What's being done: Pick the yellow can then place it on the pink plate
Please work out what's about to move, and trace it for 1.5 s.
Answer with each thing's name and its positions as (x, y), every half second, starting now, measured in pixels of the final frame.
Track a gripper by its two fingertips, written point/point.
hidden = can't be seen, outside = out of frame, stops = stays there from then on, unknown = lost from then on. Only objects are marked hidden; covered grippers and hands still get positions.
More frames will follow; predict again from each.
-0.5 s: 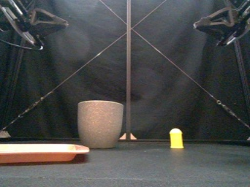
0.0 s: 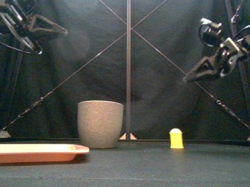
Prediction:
right gripper: (184, 79)/(185, 81) (181, 96)/(182, 99) (180, 110)/(184, 118) (176, 137)/(181, 136)

